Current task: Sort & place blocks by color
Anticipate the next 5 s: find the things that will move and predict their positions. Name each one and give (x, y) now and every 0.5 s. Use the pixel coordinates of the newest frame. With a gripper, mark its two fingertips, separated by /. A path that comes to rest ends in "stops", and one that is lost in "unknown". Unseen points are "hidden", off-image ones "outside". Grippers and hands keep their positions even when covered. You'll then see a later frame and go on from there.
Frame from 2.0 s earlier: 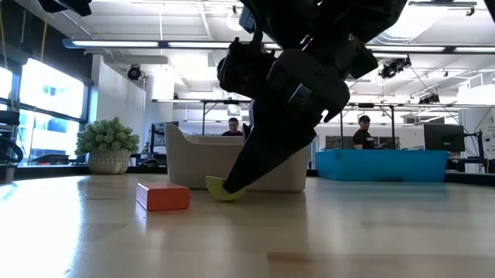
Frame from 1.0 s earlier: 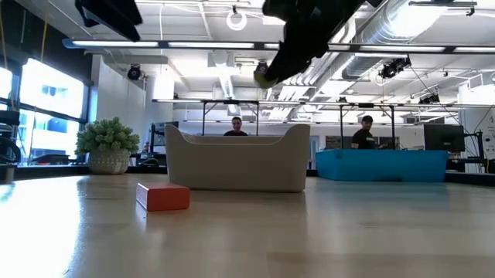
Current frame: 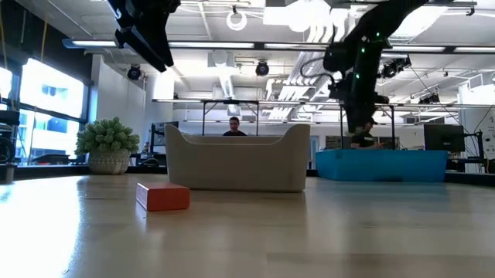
yellow half-round block: (357, 130) (358, 142) hidden hidden hidden hidden hidden hidden hidden hidden hidden
orange-red rectangular block: (162, 196) (162, 196) (162, 196) (162, 196) (162, 196) (162, 196) (152, 179) (127, 135) (101, 91) (86, 64) hidden
robot's left gripper: (165, 71)/(172, 67) (183, 65)/(187, 57) (190, 65)/(182, 54) (194, 72)/(168, 68) (207, 107)/(174, 110) (199, 157)/(160, 165) (198, 185)/(158, 196) (186, 196)/(163, 202) (173, 154)/(159, 155) (21, 55)/outside outside
robot's right gripper: (349, 131)/(354, 131) (355, 144)/(361, 143) (357, 143)/(368, 144) (345, 118)/(358, 123) (339, 106)/(352, 112) (338, 106)/(351, 111) (337, 106)/(351, 111) (335, 105)/(348, 111) (332, 104)/(346, 110) (329, 100)/(341, 106) (328, 98)/(340, 105)

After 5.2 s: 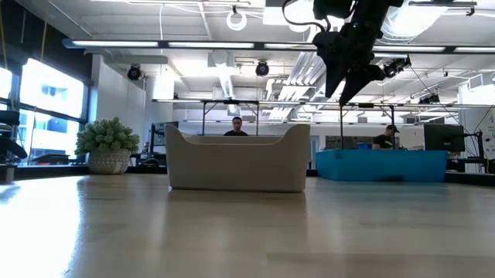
robot's left gripper: outside outside outside outside (131, 26)/(131, 13) (156, 58)/(164, 56) (149, 73)/(157, 73) (140, 81)/(149, 82) (154, 71)/(161, 73) stops
robot's right gripper: (328, 98)/(341, 105) (328, 98)/(340, 105) (324, 96)/(336, 104) (306, 87)/(317, 96) (272, 55)/(281, 64) (273, 33)/(281, 39) (268, 56)/(276, 60) (257, 92)/(269, 98) (248, 124)/(263, 130) (250, 161)/(266, 164) (256, 173)/(270, 176)

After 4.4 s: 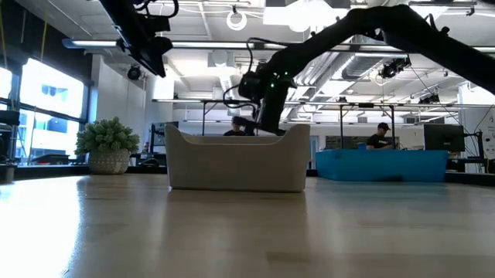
robot's left gripper: (155, 71)/(162, 74) (157, 72)/(163, 75) (160, 73)/(165, 75) (164, 72)/(171, 72) (169, 74)/(176, 70) (175, 70)/(180, 63) (156, 42)/(158, 33) (139, 11)/outside (123, 41)/(120, 26) (127, 59)/(124, 47) (136, 72)/(134, 60)
robot's right gripper: (248, 155)/(264, 159) (254, 173)/(270, 176) (262, 174)/(269, 175) (248, 122)/(252, 125) (244, 103)/(244, 108) (237, 112)/(236, 118) (248, 135)/(249, 142) (226, 98)/(234, 110) (228, 66)/(234, 81) (245, 44)/(250, 59) (301, 15)/(302, 26)

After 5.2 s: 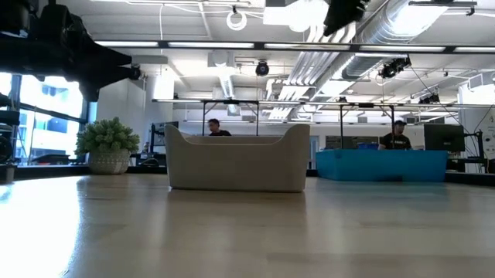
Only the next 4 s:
robot's right gripper: (321, 24)/(322, 34) (358, 49)/(357, 60) (379, 79)/(377, 90) (388, 74)/(385, 89) (386, 92)/(385, 108) stops

